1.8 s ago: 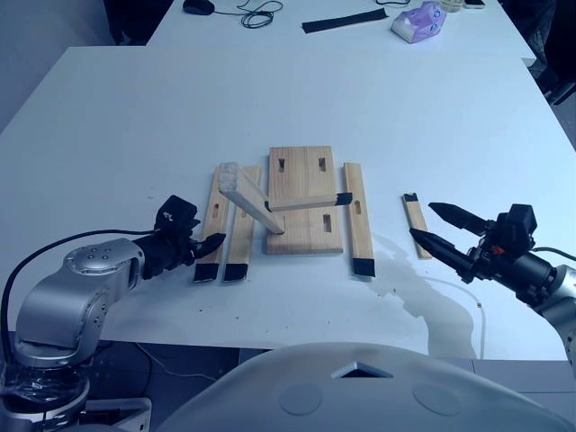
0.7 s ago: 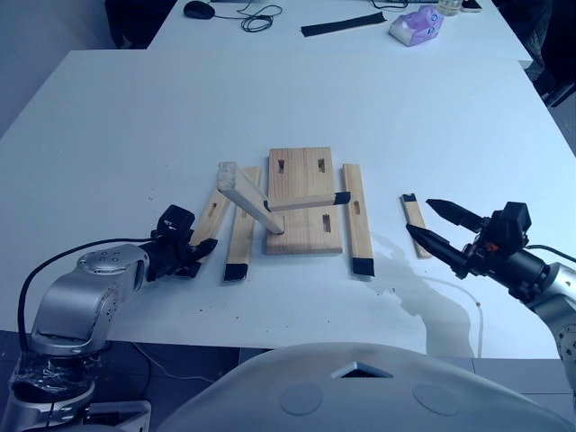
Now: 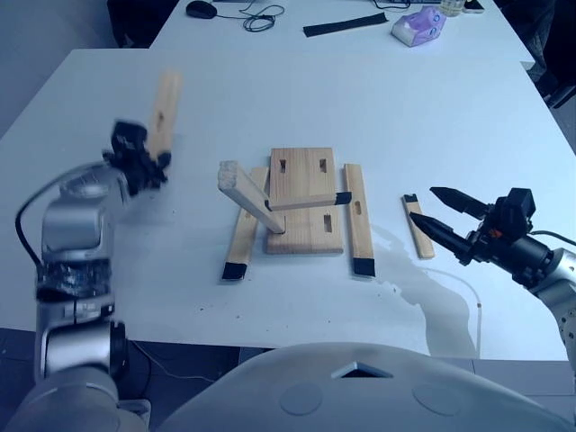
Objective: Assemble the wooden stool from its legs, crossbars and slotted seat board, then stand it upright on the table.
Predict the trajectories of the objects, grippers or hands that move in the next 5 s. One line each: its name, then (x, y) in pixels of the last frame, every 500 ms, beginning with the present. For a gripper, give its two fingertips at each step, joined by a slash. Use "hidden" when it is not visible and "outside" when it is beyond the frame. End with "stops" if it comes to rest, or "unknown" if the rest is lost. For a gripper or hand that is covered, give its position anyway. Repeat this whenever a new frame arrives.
wooden leg with black taped end: (162, 124) (254, 7) (360, 9) (397, 25) (408, 42) (408, 53) (406, 59) (411, 44) (411, 95) (409, 163) (396, 190)
left gripper: (148, 149)/(170, 156) (256, 0)/(279, 0) (347, 3)/(364, 39) (357, 42)/(368, 84) (355, 70)/(367, 109) (354, 81)/(364, 121) (351, 87)/(360, 126) (335, 67)/(345, 110) (312, 78)/(324, 117) (288, 97)/(302, 131) (283, 95)/(299, 128)
right gripper: (429, 188)/(409, 213) (445, 140)/(423, 165) (473, 10)/(462, 44) (461, 0)/(451, 30) (436, 18)/(421, 51) (407, 32)/(407, 65) (397, 40)/(400, 72) (402, 24)/(397, 57) (399, 79)/(392, 111) (392, 153)/(387, 183) (375, 179)/(371, 208)

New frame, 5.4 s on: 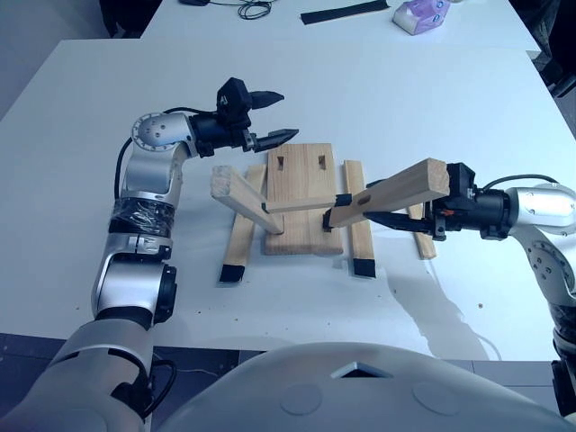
wooden leg with black taped end: (385, 196) (387, 202) (386, 213) (387, 216) (379, 213) (371, 211) (382, 216) (392, 220) (392, 220) (388, 215) (384, 201)
wooden leg with whitish end: (246, 201) (245, 202) (241, 208) (242, 221) (236, 223) (230, 226) (243, 228) (253, 228) (253, 228) (254, 224) (257, 206)
short wooden crossbar: (308, 203) (307, 205) (304, 215) (308, 223) (302, 224) (296, 225) (308, 227) (318, 229) (318, 229) (318, 226) (320, 211)
slotted wooden seat board: (301, 198) (302, 199) (305, 207) (305, 213) (300, 214) (294, 215) (303, 215) (312, 217) (312, 217) (313, 215) (315, 204)
left gripper: (284, 96)/(300, 131) (288, 96)/(303, 130) (291, 102)/(306, 136) (296, 112)/(314, 144) (306, 111)/(324, 145) (306, 104)/(325, 137) (266, 91)/(286, 125) (244, 148)/(253, 186) (250, 200)/(242, 245) (264, 228)/(264, 269) (270, 212)/(271, 251)
right gripper: (365, 185)/(362, 214) (366, 192)/(363, 221) (364, 203)/(363, 232) (363, 206)/(364, 236) (356, 204)/(358, 234) (348, 203)/(351, 232) (358, 207)/(361, 238) (367, 212)/(370, 241) (366, 211)/(368, 241) (363, 207)/(366, 237) (361, 195)/(363, 223)

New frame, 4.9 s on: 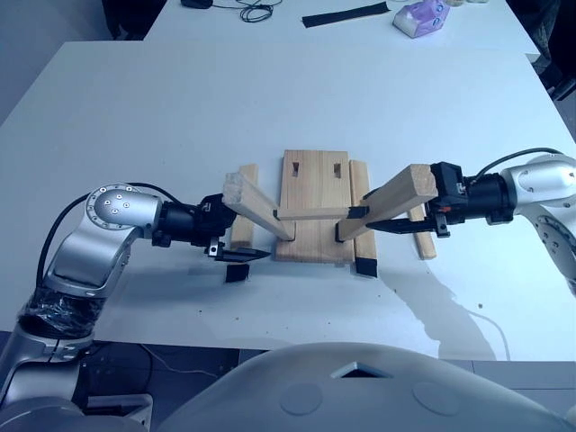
wooden leg with black taped end: (385, 203) (379, 192) (376, 184) (374, 176) (372, 171) (373, 170) (354, 274) (388, 234) (402, 195) (409, 197) (418, 193)
wooden leg with whitish end: (257, 208) (257, 196) (257, 186) (258, 177) (258, 170) (259, 168) (309, 147) (311, 150) (279, 167) (286, 180) (295, 180)
short wooden crossbar: (320, 213) (318, 201) (317, 193) (317, 186) (316, 179) (317, 178) (328, 212) (342, 195) (338, 189) (345, 196) (354, 196)
slotted wooden seat board: (315, 206) (315, 197) (315, 192) (314, 187) (312, 183) (313, 183) (349, 207) (331, 177) (345, 186) (344, 195) (348, 196)
wooden leg with black taped end: (362, 218) (361, 219) (361, 219) (361, 219) (361, 219) (361, 219) (403, 247) (412, 251) (423, 252) stops
short wooden crossbar: (419, 226) (419, 226) (419, 226) (419, 226) (419, 226) (419, 226) (455, 264) (460, 268) stops
left gripper: (270, 214)/(271, 254) (271, 201)/(272, 241) (272, 193)/(274, 232) (273, 185)/(276, 224) (274, 179)/(277, 217) (275, 178)/(279, 216) (315, 161)/(319, 203) (302, 158)/(309, 200) (294, 179)/(298, 218) (296, 188)/(299, 228) (292, 183)/(295, 222)
right gripper: (362, 197)/(364, 225) (357, 186)/(359, 214) (356, 178)/(357, 205) (356, 172)/(356, 198) (351, 166)/(351, 192) (348, 168)/(348, 193) (311, 231)/(313, 266) (350, 194)/(335, 237) (353, 182)/(343, 223) (360, 185)/(347, 225) (370, 183)/(357, 222)

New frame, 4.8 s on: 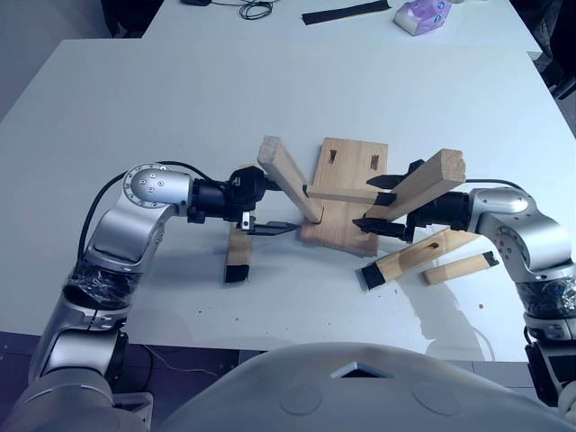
wooden leg with black taped end: (412, 191) (426, 195) (427, 197) (426, 197) (426, 198) (426, 198) (425, 194) (424, 189) (420, 187) stops
wooden leg with whitish end: (289, 180) (304, 179) (317, 157) (316, 156) (316, 156) (316, 156) (310, 164) (304, 181) (298, 197) (295, 203) (295, 203)
short wooden crossbar: (349, 195) (362, 196) (368, 186) (368, 186) (367, 185) (367, 185) (364, 188) (361, 194) (356, 201) (352, 203) (352, 203)
slotted wooden seat board: (347, 196) (351, 195) (365, 192) (365, 192) (365, 192) (365, 192) (359, 192) (347, 193) (337, 198) (332, 200) (332, 200)
left gripper: (297, 186)/(300, 226) (284, 179)/(287, 215) (284, 173)/(288, 209) (282, 171)/(287, 206) (280, 169)/(286, 203) (285, 169)/(290, 203) (290, 176)/(293, 210) (293, 182)/(294, 218) (287, 175)/(291, 212) (275, 171)/(283, 206) (271, 171)/(279, 204)
right gripper: (365, 182)/(352, 221) (377, 185)/(364, 223) (382, 185)/(368, 226) (402, 190)/(389, 229) (422, 194)/(409, 232) (437, 180)/(428, 205) (409, 181)/(405, 199) (384, 184)/(383, 200) (384, 183)/(382, 199) (461, 98)/(453, 106) (473, 35)/(462, 48)

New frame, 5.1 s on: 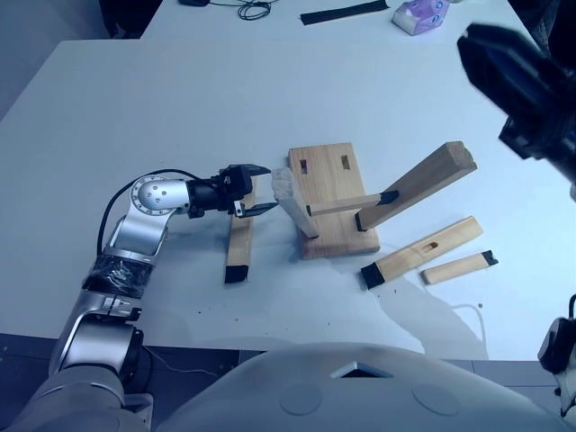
wooden leg with black taped end: (417, 187) (407, 189) (403, 190) (403, 190) (405, 189) (405, 189) (407, 187) (409, 185) (410, 184) (381, 193) (384, 186)
wooden leg with whitish end: (295, 203) (284, 199) (280, 198) (281, 198) (282, 197) (283, 198) (285, 197) (288, 197) (291, 196) (261, 185) (266, 179)
short wooden crossbar: (352, 203) (343, 202) (340, 202) (340, 202) (341, 202) (342, 202) (344, 200) (346, 199) (347, 198) (320, 198) (324, 192)
slotted wooden seat board: (332, 200) (328, 199) (326, 198) (327, 198) (328, 198) (328, 198) (328, 197) (329, 197) (330, 196) (317, 200) (319, 195)
left gripper: (271, 171)/(279, 203) (270, 170)/(278, 203) (253, 157)/(269, 189) (252, 149)/(272, 181) (273, 156)/(294, 185) (274, 150)/(295, 180) (249, 142)/(276, 169) (224, 134)/(257, 157) (200, 125)/(239, 146) (223, 121)/(262, 140) (213, 121)/(251, 141)
right gripper: (470, 26)/(458, 41) (399, 77)/(390, 91) (458, 42)/(446, 52) (468, 0)/(448, 0) (337, 135)/(327, 140) (331, 191)/(322, 197) (405, 142)/(394, 151) (479, 92)/(466, 105) (553, 43)/(538, 58) (422, 120)/(409, 125) (427, 129)/(413, 133)

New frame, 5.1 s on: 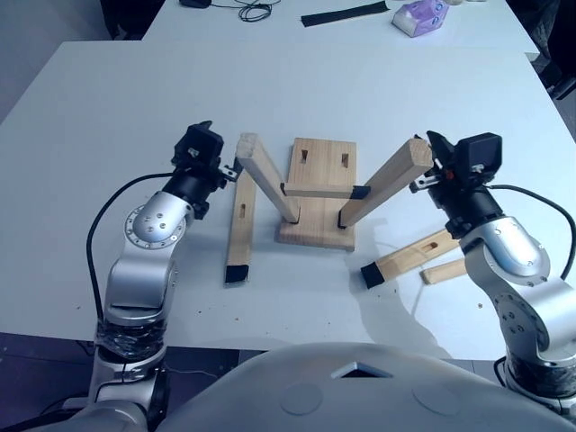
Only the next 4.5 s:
wooden leg with black taped end: (385, 185) (375, 185) (380, 182) (386, 180) (392, 179) (398, 177) (399, 176) (385, 182) (375, 185) (376, 183)
wooden leg with whitish end: (267, 178) (259, 175) (263, 176) (269, 176) (275, 175) (281, 174) (282, 174) (269, 172) (260, 170) (262, 168)
short wooden crossbar: (325, 191) (317, 189) (321, 189) (327, 188) (332, 186) (337, 185) (338, 185) (325, 187) (317, 188) (318, 186)
left gripper: (212, 121)/(249, 141) (209, 112)/(249, 133) (214, 125)/(251, 147) (223, 128)/(259, 151) (232, 128)/(267, 152) (242, 127)/(276, 153) (249, 102)/(277, 131) (293, 113)/(307, 144) (321, 134)/(327, 163) (320, 138)/(326, 167)
right gripper: (428, 131)/(414, 135) (423, 125)/(410, 128) (447, 133)/(432, 135) (451, 137)/(436, 139) (450, 140)/(434, 143) (448, 143)/(432, 146) (409, 184)/(392, 199) (362, 221)/(352, 246) (324, 239)/(319, 264) (321, 230)/(319, 255)

